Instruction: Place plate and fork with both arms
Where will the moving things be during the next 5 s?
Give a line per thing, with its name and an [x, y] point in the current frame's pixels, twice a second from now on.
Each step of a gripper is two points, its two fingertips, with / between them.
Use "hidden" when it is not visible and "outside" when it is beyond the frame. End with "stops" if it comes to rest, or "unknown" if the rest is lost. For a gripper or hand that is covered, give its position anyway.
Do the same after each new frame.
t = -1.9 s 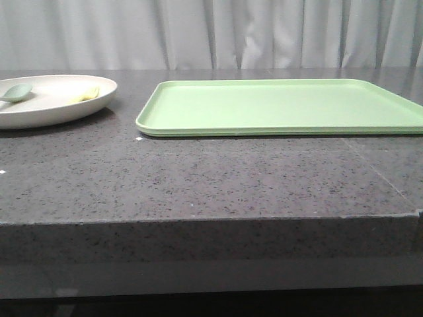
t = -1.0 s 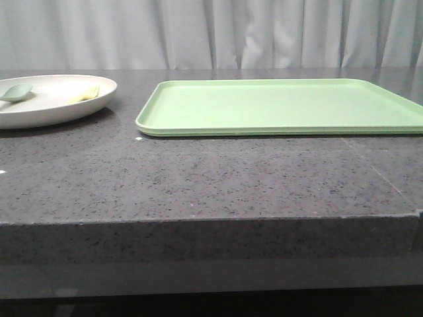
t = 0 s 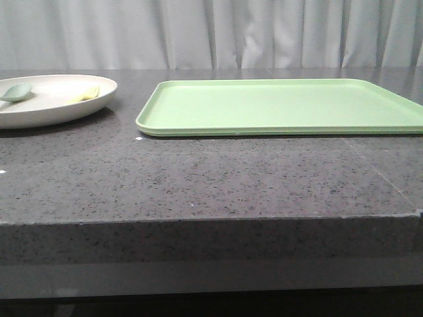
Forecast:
cream plate: [49, 101] [49, 101] [49, 101] [49, 101] [49, 101] [49, 101] [49, 101] [49, 101] [49, 101] [60, 82] [87, 69]
yellow fork: [84, 96] [84, 96] [84, 96] [84, 96] [84, 96] [84, 96] [84, 96] [84, 96] [84, 95] [99, 79] [130, 68]
pale green spoon: [13, 94] [13, 94] [13, 94] [13, 94] [13, 94] [13, 94] [13, 94] [13, 94] [14, 93] [26, 76] [54, 64]
robot's left gripper: outside outside outside outside outside outside outside outside outside outside [5, 60]/[7, 58]

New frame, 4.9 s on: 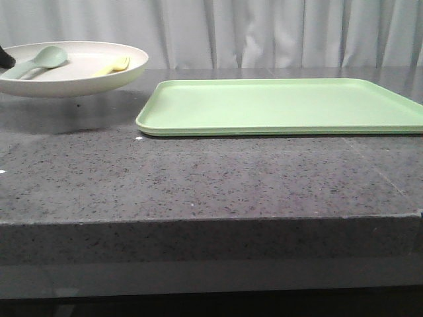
cream plate: [68, 69] [150, 70] [232, 72] [275, 81] [288, 93] [288, 97] stops
yellow fork: [111, 67] [190, 70] [268, 73] [309, 83] [321, 94] stops
pale green spoon: [36, 63] [114, 65] [193, 67] [234, 77] [245, 89] stops
robot's left gripper: outside [76, 57]/[77, 56] [168, 60]/[170, 59] [207, 91]/[209, 89] [210, 95]/[214, 92] [197, 96]/[220, 82] outside [2, 5]/outside outside outside outside

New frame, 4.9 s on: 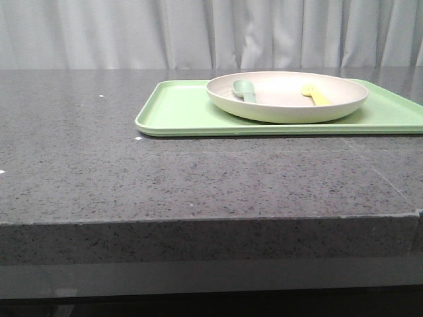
yellow fork: [319, 97] [319, 97] [319, 97] [319, 97] [319, 97] [319, 97] [321, 88] [322, 78] [324, 68] [375, 29] [400, 69]
robot's right gripper: outside outside outside [329, 38]/[368, 37] [306, 72]/[337, 73] [307, 90]/[330, 91] [310, 91]/[326, 92] [312, 92]/[322, 93] [316, 61]/[327, 62] outside outside

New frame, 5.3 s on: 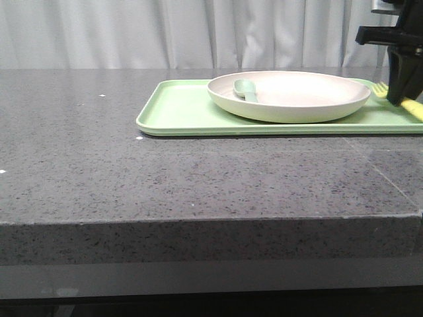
yellow fork: [404, 102] [398, 102] [393, 110] stops
robot's right gripper: [401, 94]/[413, 95] [390, 92]/[401, 94] [385, 91]/[405, 93] [384, 79]/[413, 82] outside outside outside outside outside stops

